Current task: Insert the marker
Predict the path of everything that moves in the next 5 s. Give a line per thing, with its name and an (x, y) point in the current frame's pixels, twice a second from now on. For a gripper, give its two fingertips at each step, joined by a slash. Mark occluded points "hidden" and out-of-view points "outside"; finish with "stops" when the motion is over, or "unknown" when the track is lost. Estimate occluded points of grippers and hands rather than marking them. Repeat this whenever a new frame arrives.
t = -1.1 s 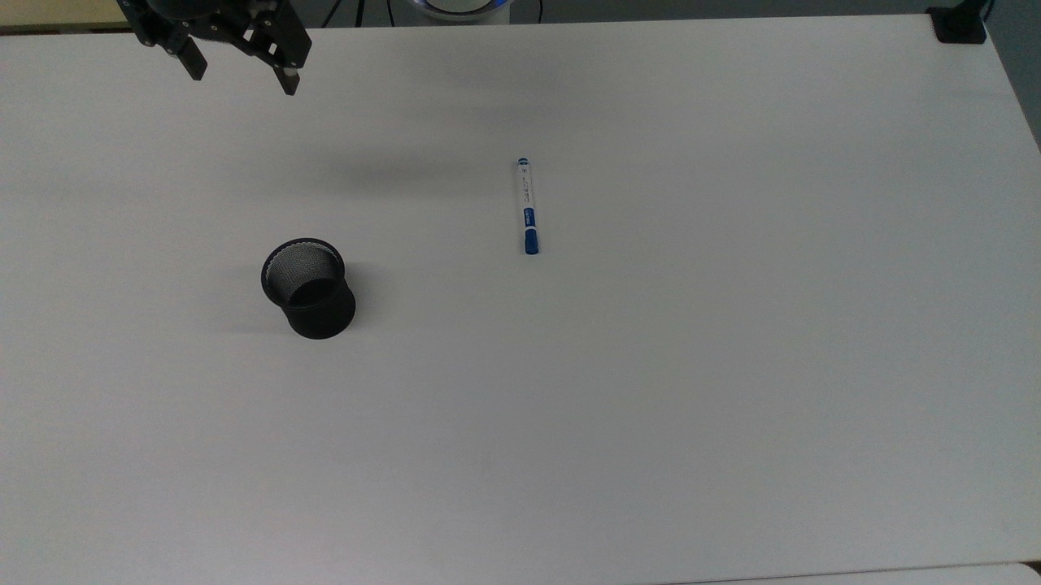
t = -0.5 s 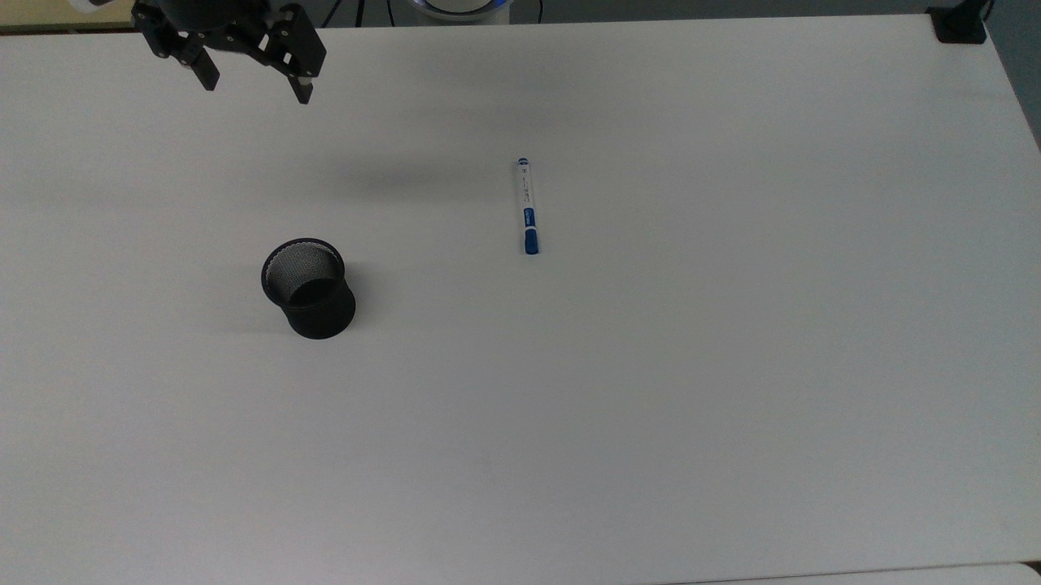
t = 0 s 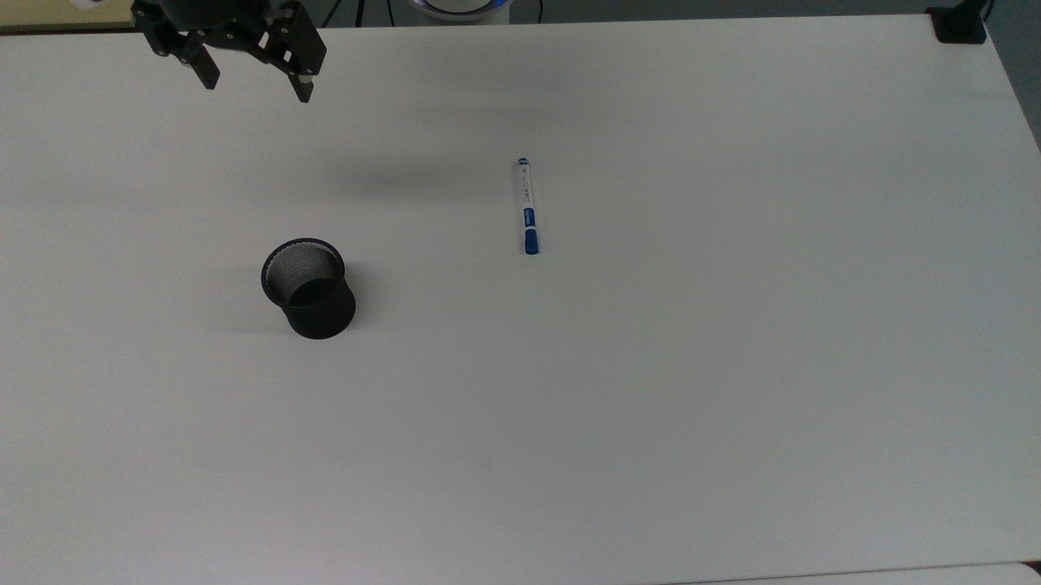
gripper: (220, 87)/(304, 98) (239, 98)/(323, 103) (268, 103)/(353, 95) (342, 146)/(424, 147) (430, 173)/(501, 169) (484, 218)/(544, 211) (518, 241)/(559, 237) (517, 245)/(553, 242) (525, 247)/(554, 244) (535, 247)/(547, 246) (536, 247)/(548, 246)

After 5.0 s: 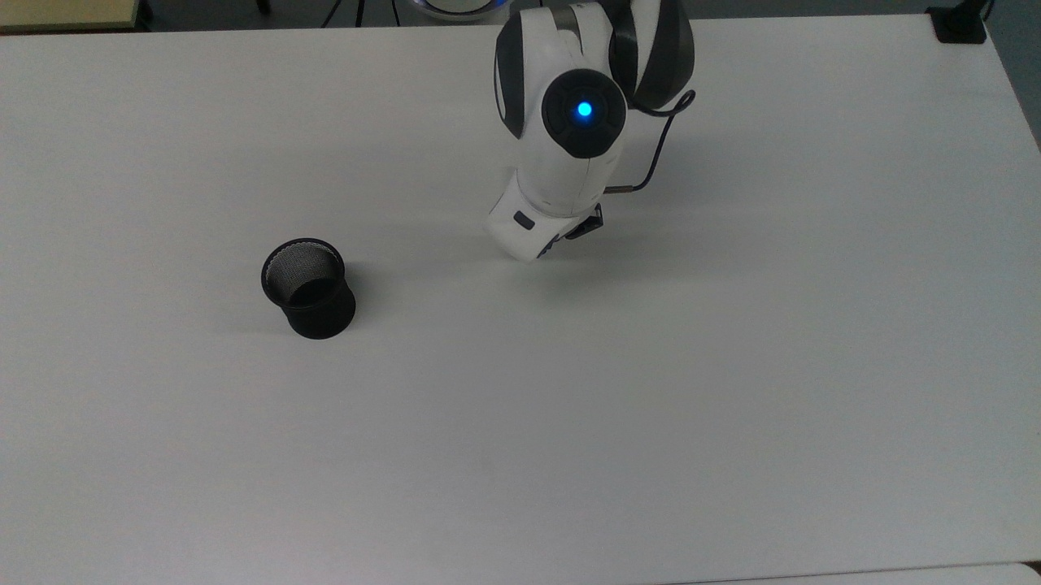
blue and white marker: hidden (502, 185) (386, 211) (289, 232) (257, 249) (256, 269) (274, 285) (284, 290) (295, 292) (311, 291) (311, 291)
gripper: (536, 246)/(548, 245) (490, 221)/(504, 221) (364, 239)/(380, 241) (251, 252)/(268, 255) (216, 271)/(233, 275) (224, 290)/(239, 295) (247, 320)/(261, 324) (254, 318)/(268, 322) (253, 312)/(290, 322) (236, 290)/(314, 310) (276, 218)/(352, 237)

